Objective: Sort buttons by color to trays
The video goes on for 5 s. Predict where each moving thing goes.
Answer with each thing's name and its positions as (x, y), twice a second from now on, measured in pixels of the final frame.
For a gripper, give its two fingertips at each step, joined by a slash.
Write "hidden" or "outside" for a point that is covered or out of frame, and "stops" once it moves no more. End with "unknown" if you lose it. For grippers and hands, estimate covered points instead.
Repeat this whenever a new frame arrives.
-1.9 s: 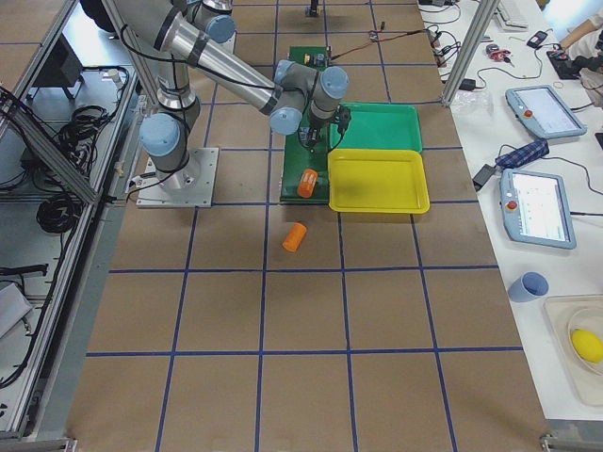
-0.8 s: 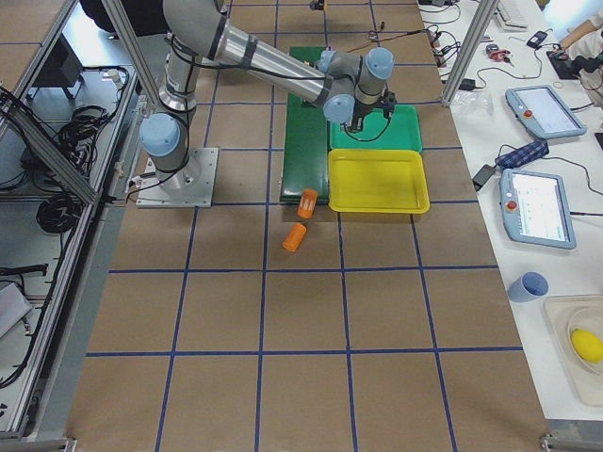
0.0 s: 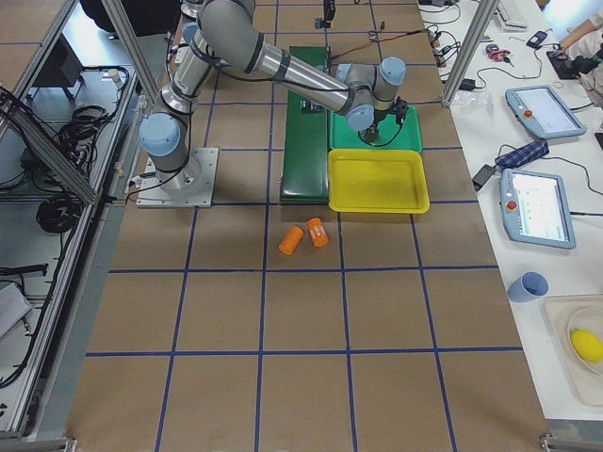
green push button: (311, 106) (310, 111) (310, 114) (310, 118) (310, 122) (310, 126) (310, 130) (310, 134) (310, 137) (310, 141) (310, 145)
yellow push button: (322, 24) (316, 35) hidden hidden (313, 53) (313, 54) (313, 56) hidden hidden hidden hidden
robot's left gripper: (326, 25)/(327, 29) (319, 37)/(320, 41) (315, 42)/(316, 46) (314, 39)/(315, 48) (320, 17)/(322, 28) outside/(314, 3) outside stops
robot's right gripper: (368, 126)/(366, 141) (345, 128)/(345, 146) (323, 129)/(323, 149) (318, 116)/(317, 138) (320, 131)/(318, 152) (318, 133)/(316, 154) (319, 128)/(317, 150) (319, 127)/(316, 149) (318, 128)/(315, 149) (316, 130)/(314, 151) (315, 133)/(313, 154)

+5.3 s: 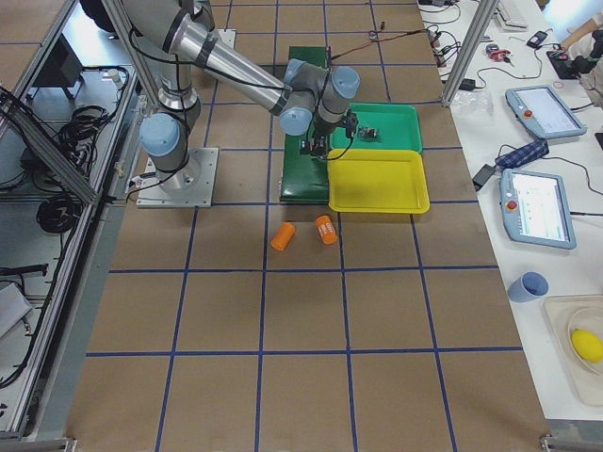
green push button: (310, 147) (339, 142) (367, 136) (382, 135) (382, 139) stops
yellow push button: hidden hidden (314, 115) (314, 117) (314, 121) (314, 125) (314, 130) (314, 134) (314, 139) (313, 143) (313, 147)
robot's right gripper: (315, 136)/(313, 155) (323, 140)/(323, 149) (369, 126)/(369, 135) (383, 130)/(383, 144) (368, 119)/(369, 137) (329, 129)/(327, 149) (323, 129)/(320, 151) (321, 132)/(319, 155) (321, 132)/(318, 155) (319, 133)/(316, 156) (320, 137)/(317, 159)

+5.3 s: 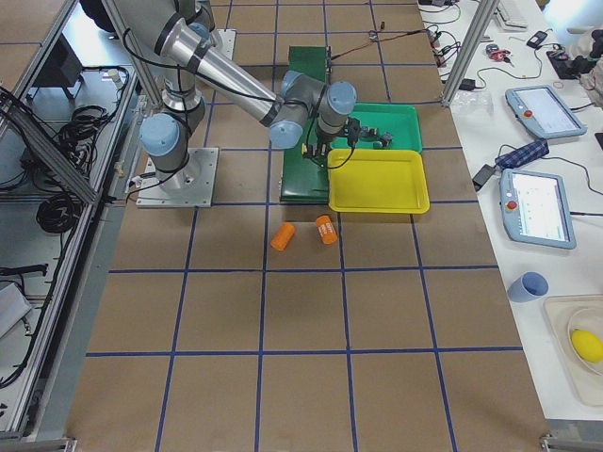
yellow push button: (313, 150) (334, 159) (356, 168) (362, 174) stops
yellow push button: hidden hidden (309, 124) hidden hidden (312, 133) (312, 137) (313, 141) (313, 146) (318, 148) (329, 147)
robot's right gripper: (320, 141)/(318, 157) (332, 144)/(331, 154) (367, 152)/(367, 163) (359, 147)/(358, 169) (328, 139)/(326, 161) (323, 133)/(320, 155) (323, 131)/(320, 154) (322, 131)/(319, 154) (319, 132)/(316, 154) (317, 136)/(314, 155) (317, 147)/(316, 154)

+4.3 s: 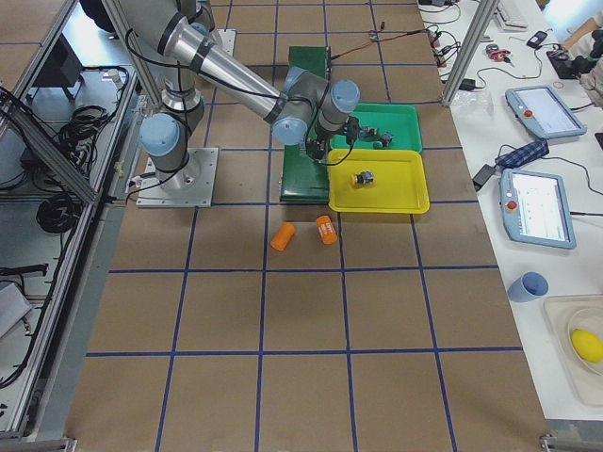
yellow push button: (314, 149) (324, 147) (336, 146) (361, 154) (376, 159) stops
robot's right gripper: (318, 133)/(315, 155) (314, 145)/(313, 155) (339, 144)/(338, 152) (369, 144)/(369, 157) (360, 116)/(361, 138) (322, 80)/(323, 99) (329, 68)/(330, 87) (327, 64)/(327, 83) (321, 67)/(323, 85) (318, 54)/(319, 73) (315, 56)/(316, 75)

